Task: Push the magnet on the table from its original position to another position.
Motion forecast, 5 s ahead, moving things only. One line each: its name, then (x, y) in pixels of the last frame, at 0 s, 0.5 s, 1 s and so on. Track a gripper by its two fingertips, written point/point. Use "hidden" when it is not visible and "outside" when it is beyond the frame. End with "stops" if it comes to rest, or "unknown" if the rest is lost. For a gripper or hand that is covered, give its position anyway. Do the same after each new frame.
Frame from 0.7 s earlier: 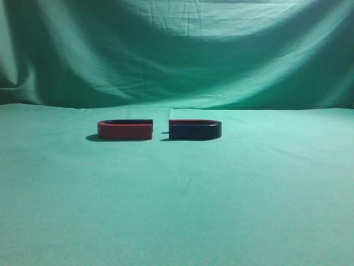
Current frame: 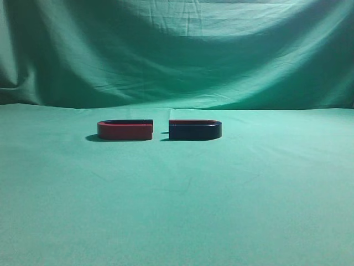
U-shaped magnet with dark blue front: (195, 129) (195, 129) (195, 129) (195, 129) (195, 129) (195, 129) (194, 129) (181, 129) (174, 129) stops
robot's right gripper: outside outside outside outside outside (257, 86)/(257, 86) (229, 126)/(229, 126) (207, 128)/(207, 128) (197, 74)/(197, 74) outside outside

